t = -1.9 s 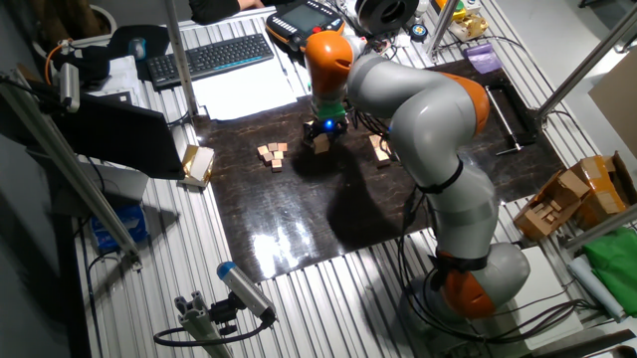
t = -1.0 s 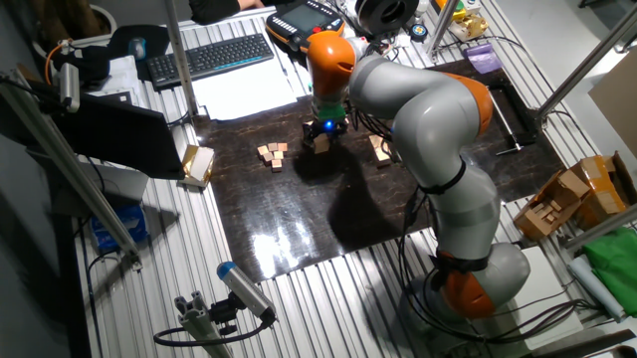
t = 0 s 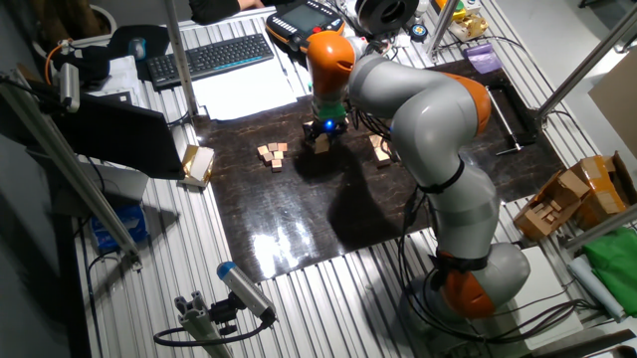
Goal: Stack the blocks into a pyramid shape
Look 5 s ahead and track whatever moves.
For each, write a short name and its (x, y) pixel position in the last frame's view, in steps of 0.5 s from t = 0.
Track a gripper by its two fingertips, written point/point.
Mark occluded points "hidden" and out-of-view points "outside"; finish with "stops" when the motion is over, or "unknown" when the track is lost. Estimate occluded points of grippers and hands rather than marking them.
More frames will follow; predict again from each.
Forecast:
large wooden cube: (321, 144) (320, 144) (324, 137) (340, 133) (355, 128) (368, 126) (374, 126) (375, 129) stops
gripper: (312, 144)/(328, 141) (312, 145)/(327, 142) (317, 138)/(331, 135) (331, 129)/(345, 125) (346, 127)/(360, 123) (360, 125)/(374, 121) (363, 125)/(377, 121) (365, 128)/(379, 125) (366, 132)/(379, 128) stops

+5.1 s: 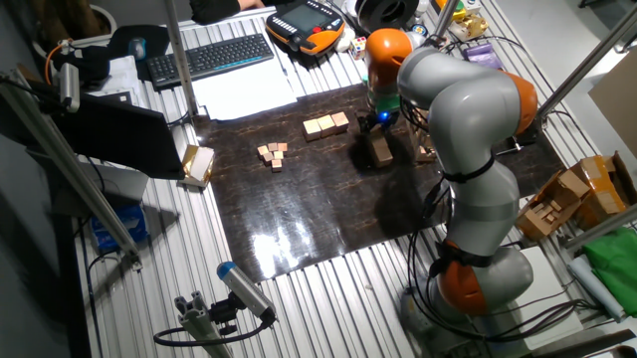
gripper: (366, 135)/(379, 131) (366, 136)/(380, 132) (365, 136)/(381, 132) (364, 129)/(379, 125) (352, 119)/(367, 116) (337, 117)/(353, 116) (333, 118)/(349, 117) (335, 118)/(348, 116) (335, 118)/(348, 116) (330, 110)/(344, 108) (323, 107)/(340, 104)

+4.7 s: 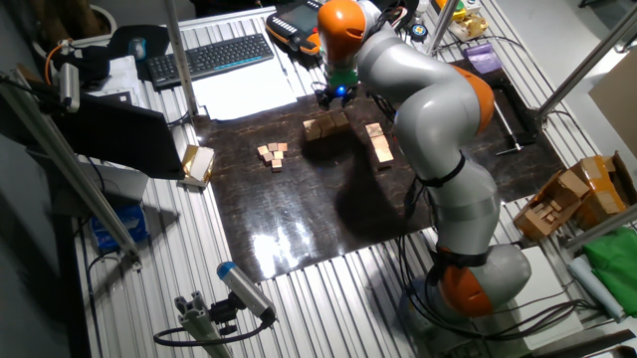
gripper: (327, 108)/(341, 106) (322, 105)/(339, 103) (322, 106)/(339, 103) (323, 108)/(341, 104) (323, 110)/(340, 105) (324, 113)/(340, 108) (325, 116)/(342, 112) (328, 118)/(344, 114) (328, 121)/(344, 116) stops

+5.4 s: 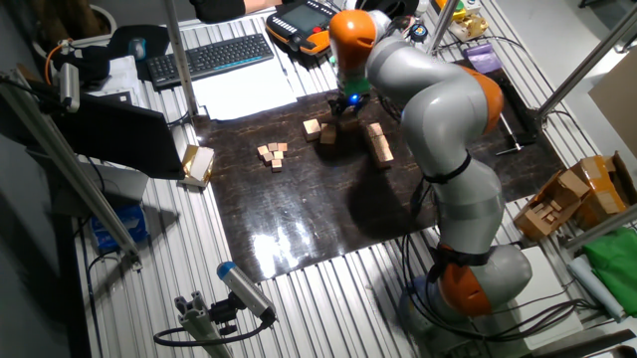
large wooden cube: (349, 120) (364, 121) (364, 121) (365, 122) (375, 124) (384, 133) (384, 140) stops
gripper: (341, 117)/(354, 113) (354, 118)/(368, 114) (354, 118)/(367, 114) (354, 118)/(368, 114) (363, 120)/(377, 116) (374, 129)/(388, 125) (375, 137)/(389, 133) (375, 141)/(388, 136) stops

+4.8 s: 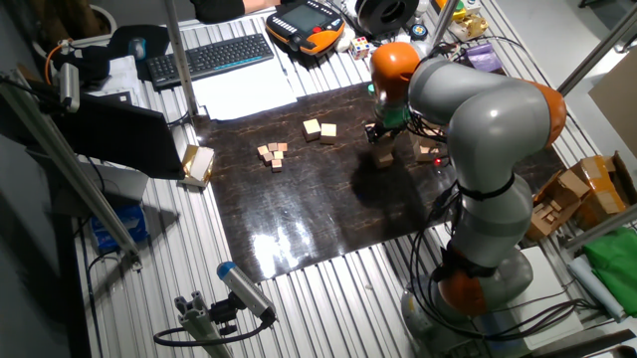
gripper: (374, 142)/(389, 137) (376, 139)/(392, 134) (369, 132)/(385, 127) (351, 123)/(367, 120) (335, 127)/(352, 125) (326, 134)/(343, 133) (320, 136)/(339, 135) stops

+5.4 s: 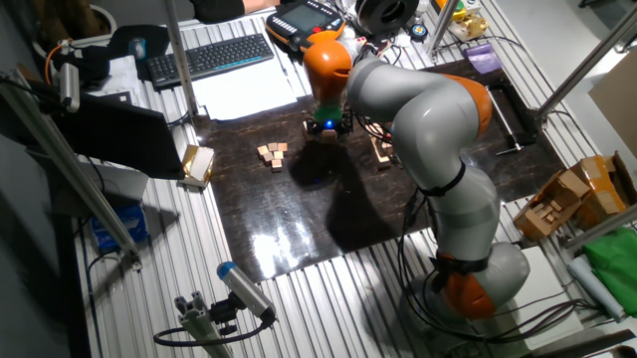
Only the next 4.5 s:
large wooden cube: (327, 133) (328, 133) (330, 133) (331, 131) (343, 117) (357, 111) (371, 113) (381, 117) (380, 122) (380, 125)
gripper: (316, 137)/(336, 137) (316, 133)/(336, 133) (320, 131)/(337, 130) (321, 131)/(336, 131) (334, 121)/(349, 119) (349, 114)/(364, 109) (365, 117)/(379, 112) (370, 120)/(384, 115) (370, 124)/(384, 118) (369, 128)/(384, 123)

